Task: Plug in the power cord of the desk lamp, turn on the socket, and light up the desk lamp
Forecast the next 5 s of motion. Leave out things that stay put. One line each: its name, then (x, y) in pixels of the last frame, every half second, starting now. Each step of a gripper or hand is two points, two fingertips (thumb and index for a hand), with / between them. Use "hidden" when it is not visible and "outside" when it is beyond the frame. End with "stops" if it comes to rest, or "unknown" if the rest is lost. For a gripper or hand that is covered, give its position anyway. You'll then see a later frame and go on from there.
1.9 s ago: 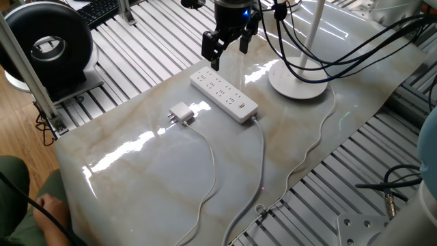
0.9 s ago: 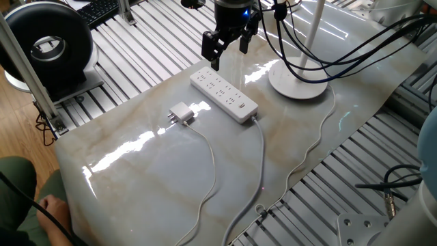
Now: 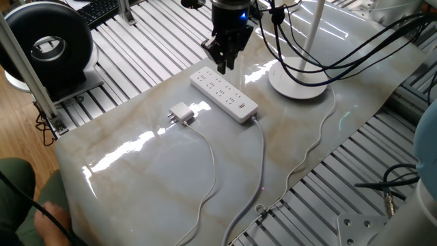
white power adapter plug: (181, 113) (181, 113) (181, 113) (175, 122) (175, 124) (188, 128) (194, 132) (148, 103) (210, 150) (231, 154) (231, 154)
human hand: (40, 208)/(47, 203) (45, 191)/(55, 181) (176, 179)/(190, 172) (129, 176)/(138, 173) (124, 182)/(134, 176) (157, 185)/(167, 181) (201, 169)/(212, 167) (122, 112)/(129, 110) (209, 179)/(218, 178) (199, 163)/(205, 165) (200, 164)/(206, 165)
gripper: (225, 70)/(225, 70) (223, 72)/(223, 72) (225, 73)/(226, 73) (227, 77)/(227, 77) (220, 77)/(221, 76) (218, 77)/(219, 77) (223, 82)/(224, 81) (203, 98)/(204, 98) (191, 106)/(192, 105) (197, 103)/(197, 102) (191, 110)/(191, 110)

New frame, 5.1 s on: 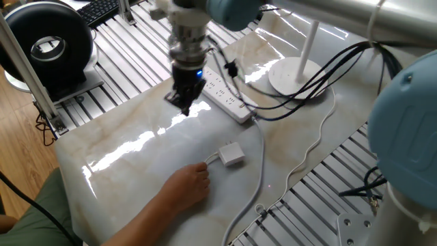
white power adapter plug: (231, 154) (231, 154) (231, 154) (230, 154) (219, 150) (205, 138) (208, 134) (207, 129) (205, 127) (203, 128) (201, 128)
human hand: (200, 165)/(206, 165) (201, 164)/(207, 165) (201, 163)/(208, 165) (200, 163)/(207, 164) (194, 159)/(201, 160) (194, 158)/(200, 158) (216, 158)/(225, 158) (210, 149)/(221, 146) (210, 145)/(220, 143) (207, 147)/(216, 145) (208, 145)/(214, 143)
gripper: (184, 115)/(184, 114) (168, 126)/(168, 126) (173, 125)/(174, 124) (186, 128)/(186, 128) (208, 137)/(209, 136) (205, 136)/(205, 136) (190, 134)/(198, 119) (186, 134)/(195, 117) (189, 133)/(199, 118) (193, 132)/(204, 118) (193, 128)/(205, 113)

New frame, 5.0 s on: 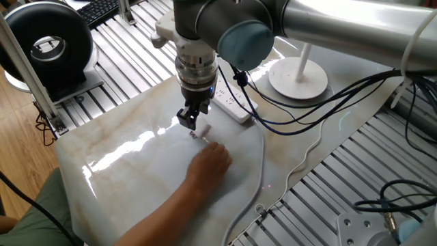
white power adapter plug: (201, 128) (200, 127) (200, 127) (200, 127) (200, 127) (200, 127) (200, 127) (198, 127) (198, 127) (199, 126) (203, 118)
human hand: (208, 145)/(214, 143) (206, 143)/(213, 141) (207, 141)/(214, 139) (207, 140)/(214, 137) (207, 139)/(213, 137) (206, 138)/(213, 136) (206, 139)/(213, 136) (205, 139)/(212, 136) (205, 139)/(212, 136) (208, 146)/(218, 143) (183, 206)/(195, 204)
gripper: (193, 128)/(204, 113) (189, 130)/(202, 116) (188, 131)/(201, 117) (190, 128)/(202, 115) (194, 128)/(205, 115) (195, 131)/(205, 120) (192, 134)/(201, 123) (190, 134)/(199, 124) (196, 128)/(196, 128) (198, 125)/(198, 125) (201, 115)/(201, 115)

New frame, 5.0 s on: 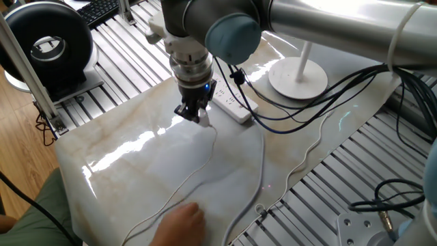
white power adapter plug: (203, 118) (208, 112) (209, 109) (214, 90) (216, 76) (218, 73) (221, 69) (221, 71) (222, 73) stops
human hand: (183, 206)/(195, 204) (178, 204)/(190, 200) (176, 203)/(188, 199) stops
gripper: (200, 118)/(200, 118) (205, 111)/(205, 111) (207, 112)/(207, 112) (212, 90)/(212, 90) (210, 78)/(210, 78) (213, 76)/(213, 76) (217, 70)/(218, 70) (218, 71)/(218, 71) (218, 73)/(218, 73) (220, 75)/(220, 75) (221, 76)/(221, 76)

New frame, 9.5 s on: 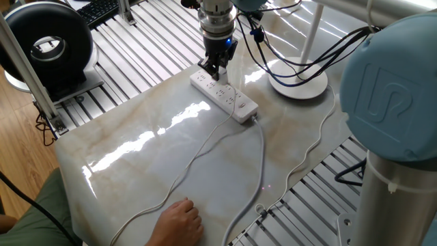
gripper: (217, 77)/(218, 77) (218, 72)/(219, 71) (217, 68)/(218, 68) (218, 71)/(218, 71) stops

